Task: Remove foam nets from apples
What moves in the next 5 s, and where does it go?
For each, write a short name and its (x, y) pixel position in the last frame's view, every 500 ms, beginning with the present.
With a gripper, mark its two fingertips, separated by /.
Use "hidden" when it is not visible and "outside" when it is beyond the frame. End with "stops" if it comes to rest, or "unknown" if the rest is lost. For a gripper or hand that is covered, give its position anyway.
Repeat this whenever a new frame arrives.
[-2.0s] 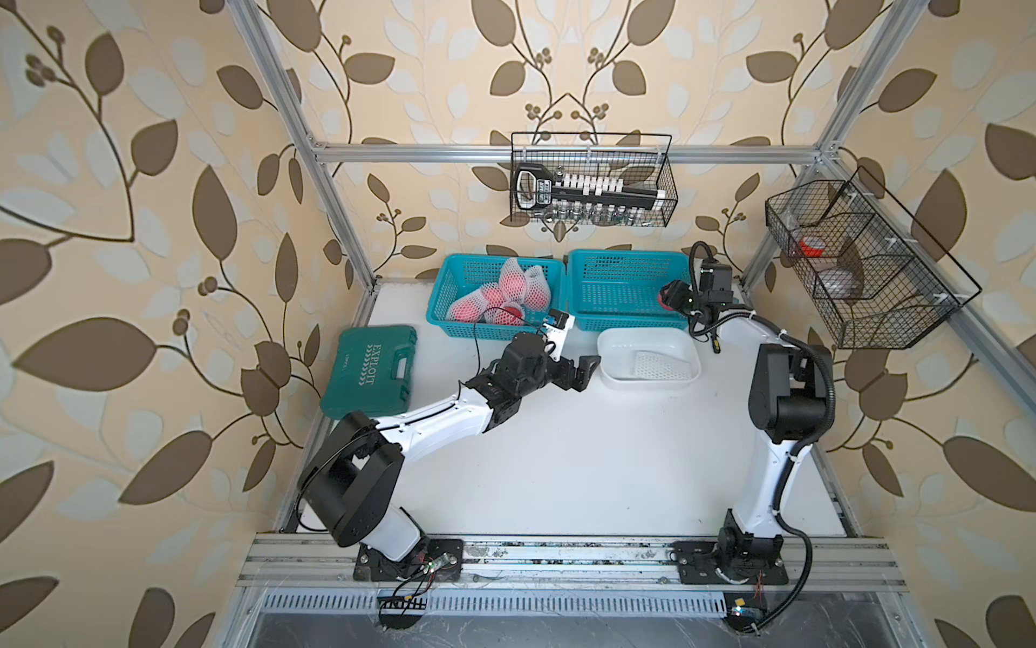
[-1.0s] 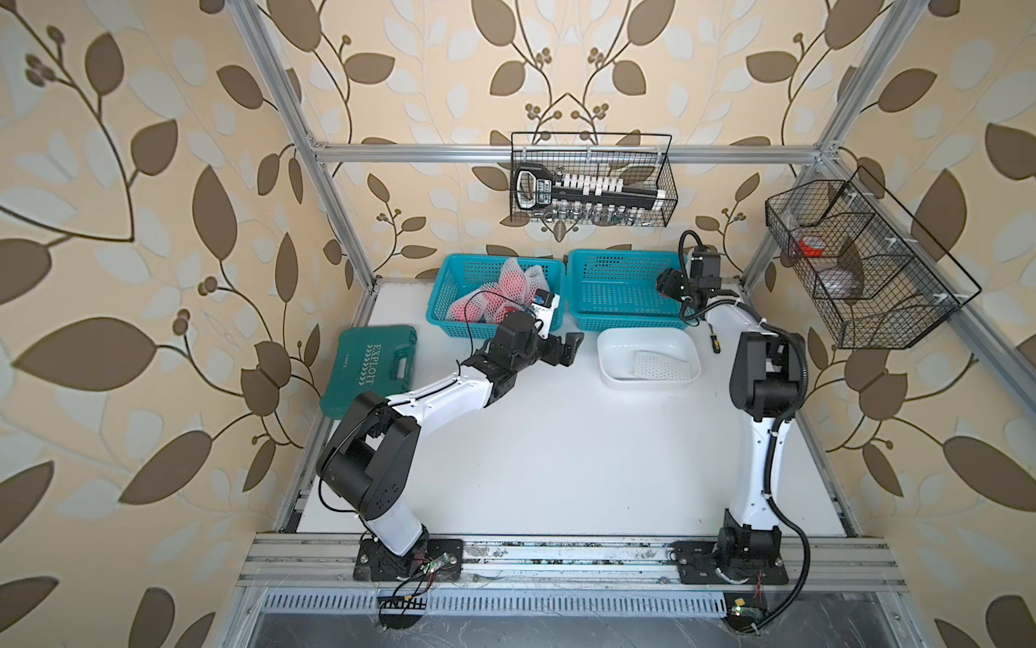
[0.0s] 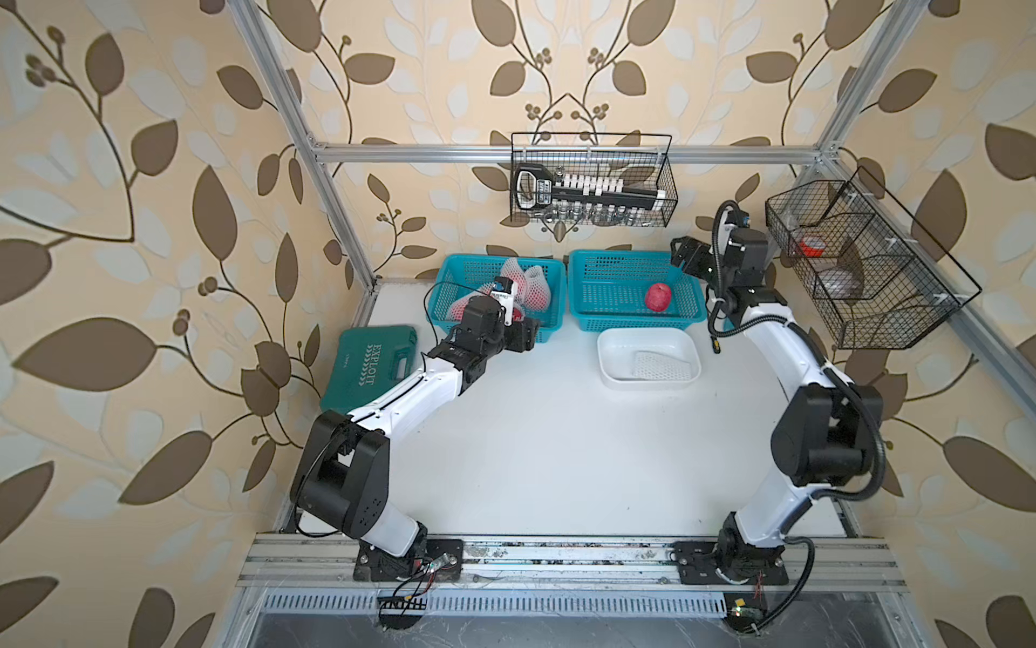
robot's left gripper: (511, 318)/(539, 323) (530, 344)/(538, 346) (537, 334)/(549, 338) (519, 317)/(547, 325) (499, 298)/(530, 302) (498, 309)/(531, 315) (506, 307)/(537, 315) (503, 308)/(534, 316) stops
robot's right gripper: (673, 242)/(705, 254) (615, 338)/(645, 338) (612, 359)/(643, 356) (616, 360)/(649, 358) (592, 374)/(623, 360) (590, 377)/(621, 362) (590, 377)/(622, 363) (591, 375)/(623, 363) stops

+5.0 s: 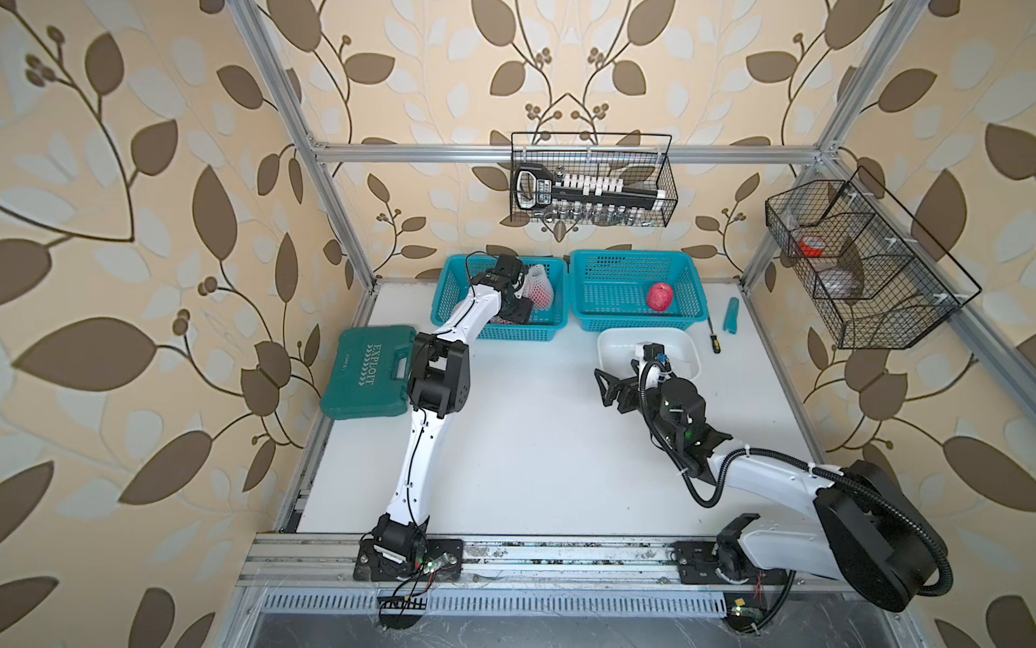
red apple: (510, 314) (511, 310) (520, 300) (542, 339) (564, 404) (575, 405) stops
white foam net: (508, 314) (509, 311) (518, 301) (542, 341) (564, 407) (575, 407) stops
robot's left gripper: (507, 311)/(528, 318) (506, 298)/(528, 305) (518, 285)/(540, 293) (538, 324)/(560, 336) (562, 393)/(580, 410) (572, 392)/(588, 410) (567, 383)/(591, 413) (551, 354)/(581, 387) (532, 378)/(563, 409) (526, 399)/(556, 428) (527, 401)/(556, 431)
robot's right gripper: (596, 372)/(630, 363) (598, 370)/(633, 363) (599, 370)/(634, 362) (611, 361)/(648, 358) (623, 360)/(662, 361) (626, 359)/(665, 361) (630, 357)/(669, 360) (628, 359)/(667, 360) (593, 366)/(624, 358) (585, 392)/(605, 390) (585, 394)/(589, 393)

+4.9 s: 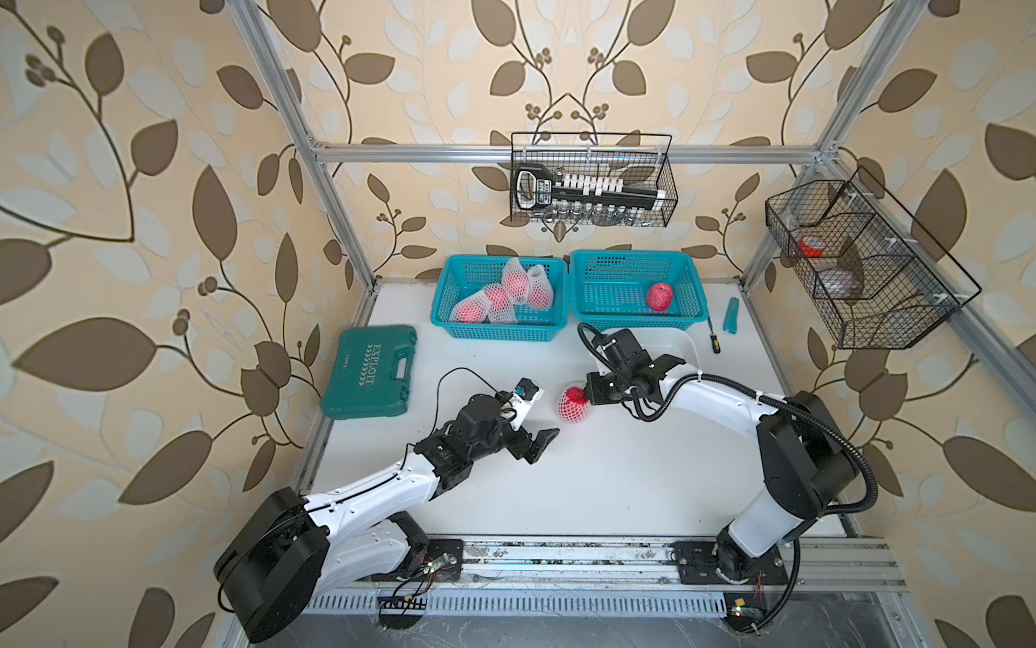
red apple: (573, 403) (573, 405) (573, 405) (573, 405) (573, 406) (580, 401) (577, 405) (567, 426) stops
robot's right gripper: (584, 394)/(590, 394) (587, 396)/(589, 396) (588, 393)/(589, 393) (582, 387)/(596, 386) (587, 395)/(589, 395) (588, 384)/(590, 384) (575, 386)/(582, 385) (550, 386)/(561, 383) (577, 386)/(589, 387) (574, 401)/(586, 402) (575, 405)/(580, 406)

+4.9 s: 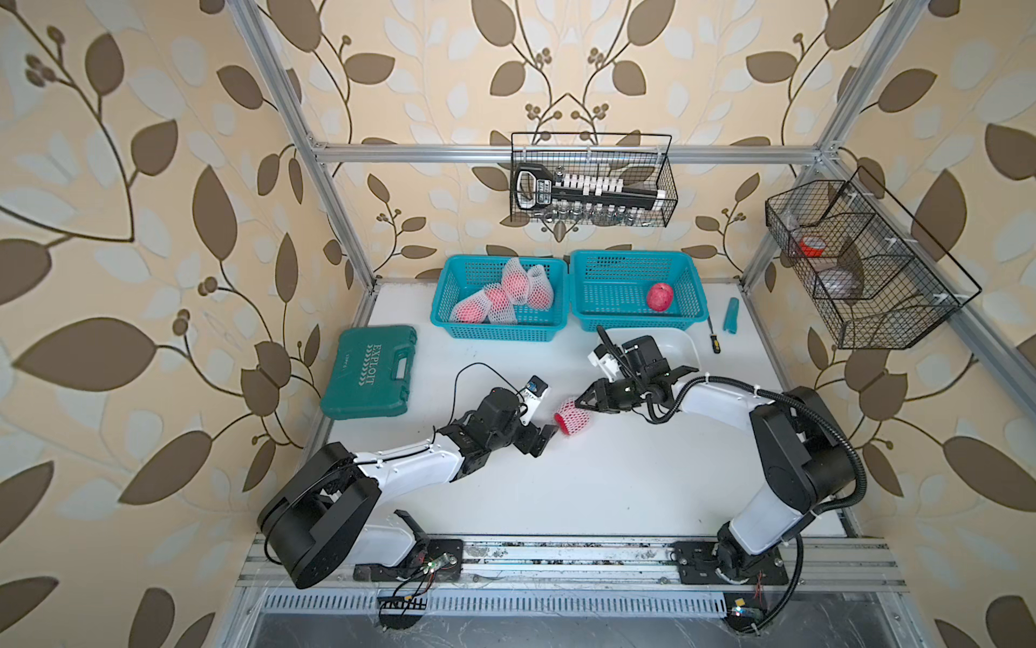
white foam net: (573, 416) (573, 416) (567, 425) (564, 426) (565, 424) (560, 423) (571, 408) (641, 340) (649, 347) stops
robot's left gripper: (528, 405)/(556, 428) (526, 403)/(554, 427) (522, 399)/(552, 422) (518, 400)/(548, 422) (518, 401)/(548, 423) (517, 400)/(547, 422) (516, 399)/(547, 423) (518, 395)/(550, 418) (518, 395)/(550, 418) (521, 398)/(552, 421) (514, 387)/(548, 411)
robot's right gripper: (575, 404)/(582, 405) (574, 407)/(575, 407) (566, 416)/(567, 416) (552, 424)/(571, 408) (573, 397)/(595, 391) (564, 417)/(575, 415) (573, 400)/(575, 399) (649, 330)/(650, 331) (654, 334)/(664, 348) (674, 324)/(694, 340) (568, 372)/(593, 365)

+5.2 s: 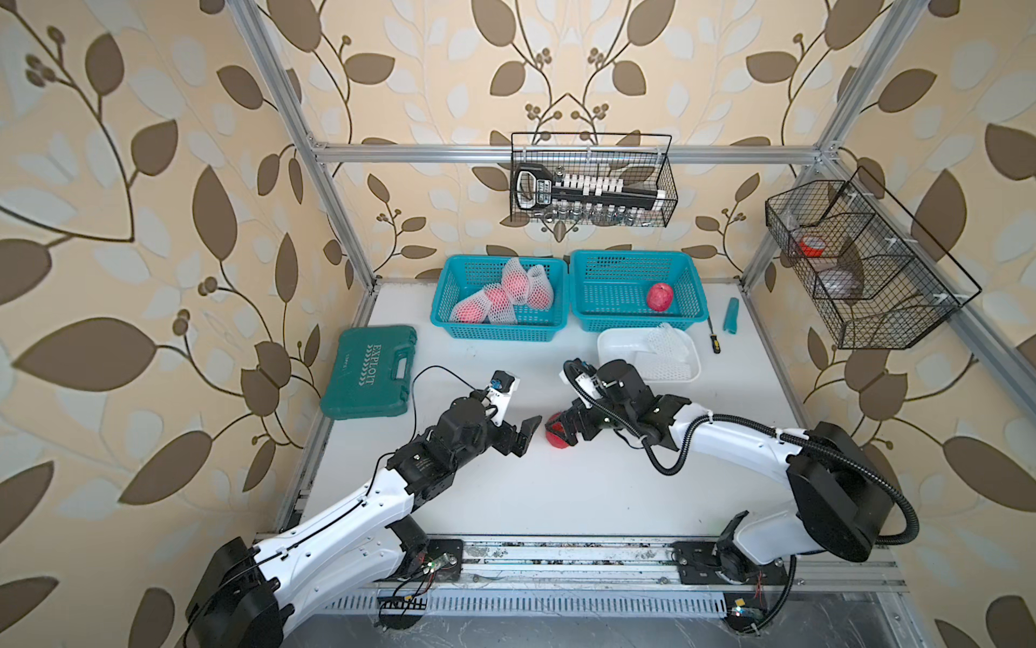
red apple: (560, 429) (560, 425) (582, 395) (636, 335) (679, 288) (676, 294) (668, 306) (651, 309) stops
robot's left gripper: (503, 396)/(539, 418) (497, 415)/(533, 435) (513, 396)/(547, 417) (536, 371)/(569, 396) (533, 372)/(567, 396) (531, 372)/(565, 396) (528, 370)/(562, 394) (497, 333)/(536, 347) (485, 283)/(522, 287) (472, 286)/(506, 295) (456, 295)/(486, 311)
robot's right gripper: (547, 426)/(573, 405) (550, 443)/(571, 422) (580, 358)/(596, 354) (674, 282)/(690, 290) (674, 280)/(691, 286) (670, 285)/(691, 294) (667, 284)/(693, 295) (671, 256)/(698, 267) (616, 341)/(646, 338) (585, 376)/(613, 366) (583, 373)/(612, 364)

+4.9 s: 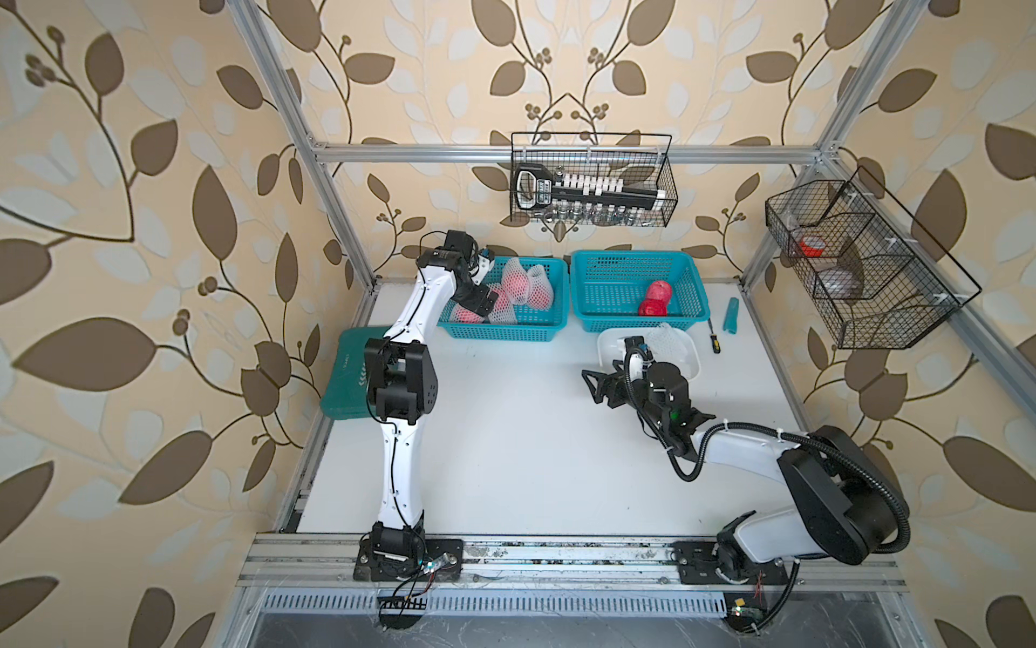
apple in white foam net: (469, 308) (469, 308) (469, 308) (469, 308) (469, 308) (469, 308) (466, 309) (473, 304) (505, 308) (563, 389) (573, 405)
robot's left gripper: (459, 294)/(489, 310) (458, 298)/(486, 314) (462, 301)/(489, 317) (464, 305)/(488, 321) (467, 307)/(486, 319) (467, 307)/(485, 319) (465, 305)/(483, 318) (466, 291)/(486, 302) (511, 289)/(532, 303) (563, 381)/(579, 400) (573, 391)/(589, 413)
robot's right gripper: (583, 373)/(612, 364) (582, 372)/(611, 363) (582, 372)/(611, 363) (582, 372)/(611, 363) (584, 372)/(613, 363) (587, 368)/(616, 359) (587, 367)/(618, 359) (588, 366)/(618, 359) (591, 363)/(622, 356) (619, 359)/(654, 359) (619, 359)/(653, 360)

